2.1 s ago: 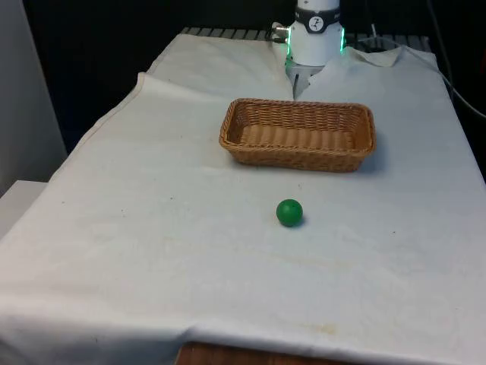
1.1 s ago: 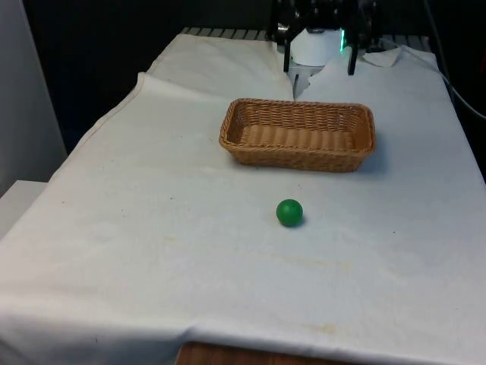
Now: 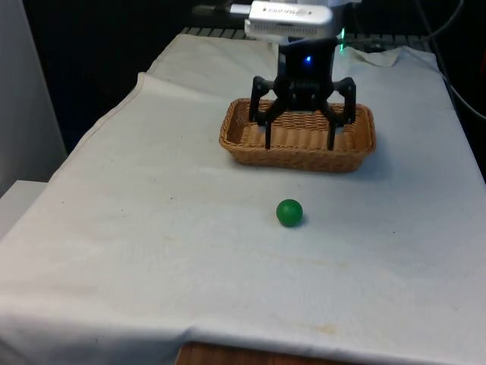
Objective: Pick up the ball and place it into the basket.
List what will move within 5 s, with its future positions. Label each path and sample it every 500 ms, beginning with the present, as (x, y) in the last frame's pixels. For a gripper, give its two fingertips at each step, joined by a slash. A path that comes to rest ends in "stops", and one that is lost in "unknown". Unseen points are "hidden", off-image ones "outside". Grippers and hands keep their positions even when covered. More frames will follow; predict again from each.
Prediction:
green ball: (289, 213) (289, 213) (289, 213) (289, 213) (290, 206) (291, 190) (295, 156) (299, 122) (299, 90) (296, 81) (302, 87)
black gripper: (268, 148)/(330, 148) (260, 179)/(321, 179) (260, 204)/(319, 203) (267, 218)/(311, 217) (272, 219)/(306, 218) (276, 204)/(307, 202) (280, 170)/(312, 168) (285, 136)/(317, 133) (285, 105)/(317, 102) (283, 95)/(313, 91) (288, 101)/(317, 99)

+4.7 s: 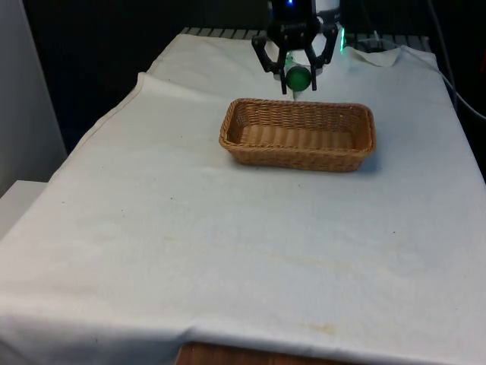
green ball: (298, 78) (304, 94) (305, 108) (306, 123) (304, 135) (301, 136) stops
black gripper: (285, 93)/(314, 89) (290, 106)/(318, 106) (292, 120)/(319, 120) (293, 131)/(320, 132) (290, 135)/(323, 136) (284, 129)/(332, 129) (290, 113)/(341, 112) (285, 105)/(337, 102) (273, 100)/(327, 98) (261, 96)/(316, 93) (247, 96)/(303, 94)

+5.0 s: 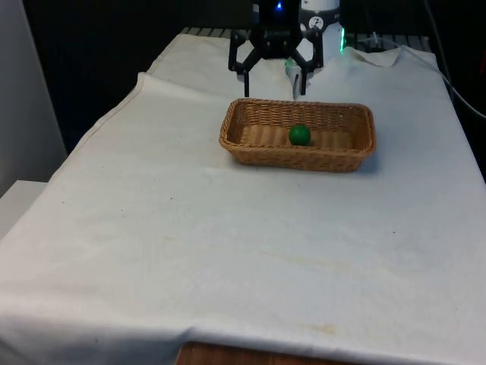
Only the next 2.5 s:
black gripper: (247, 96)/(303, 94) (239, 90)/(298, 90) (240, 75)/(301, 76) (246, 61)/(308, 62) (259, 49)/(321, 49) (266, 43)/(327, 43)

